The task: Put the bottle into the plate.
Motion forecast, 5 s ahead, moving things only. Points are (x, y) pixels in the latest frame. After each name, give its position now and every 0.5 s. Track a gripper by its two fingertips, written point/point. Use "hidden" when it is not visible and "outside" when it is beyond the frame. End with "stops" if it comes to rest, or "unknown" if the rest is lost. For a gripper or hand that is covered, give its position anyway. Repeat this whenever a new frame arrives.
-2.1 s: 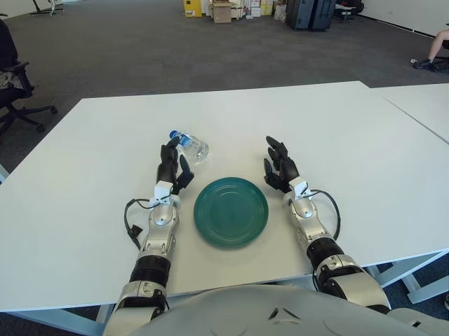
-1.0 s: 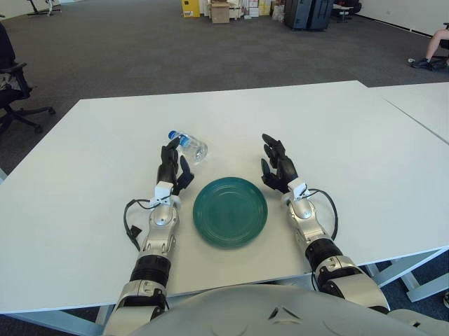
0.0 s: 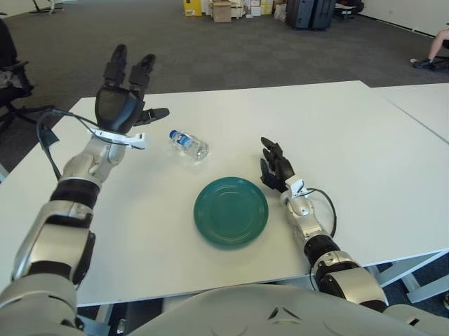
left gripper: (168, 112)/(152, 56) (169, 128)/(175, 81) (169, 143)/(197, 106) (171, 147)/(203, 116) (173, 148)/(206, 122) (174, 149)/(206, 124) (173, 147)/(204, 122) (175, 148)/(205, 124) (179, 149)/(206, 127) (181, 151)/(209, 133) (183, 154)/(210, 138)

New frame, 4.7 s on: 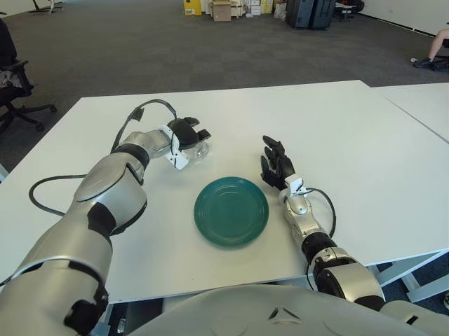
clear plastic bottle with blue cap: (190, 146) (190, 146) (190, 146) (190, 146) (189, 146) (189, 146) (188, 146) (187, 150) (188, 152) stops
left gripper: (182, 153)/(210, 136) (183, 154)/(210, 139) (182, 154)/(209, 139) (179, 153)/(203, 137) (175, 151)/(196, 134) (173, 151)/(191, 133) (173, 151)/(188, 134) (176, 154)/(191, 138) (179, 156)/(194, 140) (180, 158)/(196, 142) (180, 158)/(196, 143)

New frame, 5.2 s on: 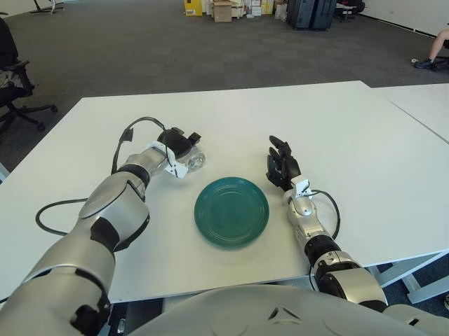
clear plastic bottle with blue cap: (188, 155) (189, 158) (188, 158) (188, 158) (188, 158) (188, 157) (189, 156) (192, 145) (195, 137) (196, 133) (203, 136)
left gripper: (180, 158)/(196, 143) (182, 160)/(196, 146) (182, 160)/(194, 148) (182, 160)/(195, 148) (181, 160)/(194, 148) (181, 160)/(193, 148) (180, 158)/(193, 147) (184, 152)/(197, 137) (186, 146)/(200, 129) (187, 143)/(201, 123) (193, 144)/(210, 126)

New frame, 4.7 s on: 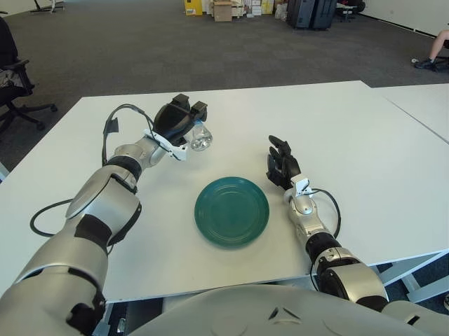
clear plastic bottle with blue cap: (197, 132) (207, 139) (216, 147) (221, 155) (226, 171) (228, 190) (230, 198) (230, 201) stops
left gripper: (187, 141)/(202, 121) (197, 146)/(216, 129) (207, 151)/(230, 137) (212, 158)/(238, 147) (217, 173)/(243, 164) (221, 190)/(245, 184) (223, 197)/(248, 192) (222, 199)/(248, 195) stops

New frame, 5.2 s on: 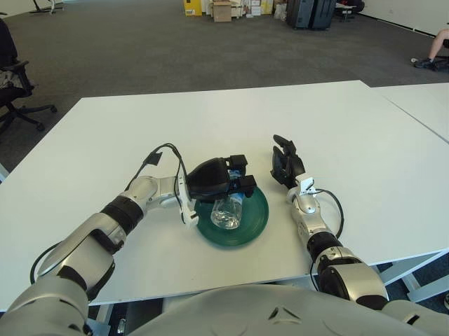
clear plastic bottle with blue cap: (229, 201) (229, 202) (232, 200) (236, 200) (239, 203) (243, 207) (247, 208) (250, 207) stops
left gripper: (221, 200)/(248, 196) (221, 202)/(248, 197) (222, 202)/(248, 195) (224, 202)/(250, 193) (225, 207)/(251, 193) (226, 211)/(252, 194) (228, 210)/(255, 188) (230, 201)/(257, 177) (230, 198)/(256, 173) (227, 191)/(252, 164) (219, 146)/(235, 111)

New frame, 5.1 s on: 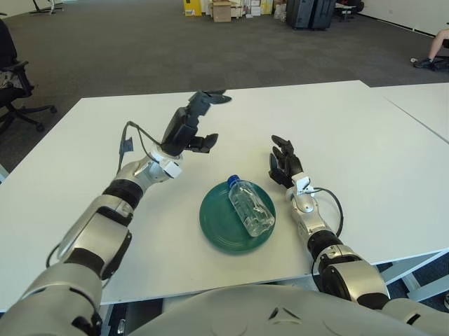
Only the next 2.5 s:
left gripper: (217, 135)/(231, 99) (182, 108)/(182, 75) (177, 118)/(175, 92) (180, 134)/(178, 116) (183, 144)/(180, 128) (186, 153)/(182, 139)

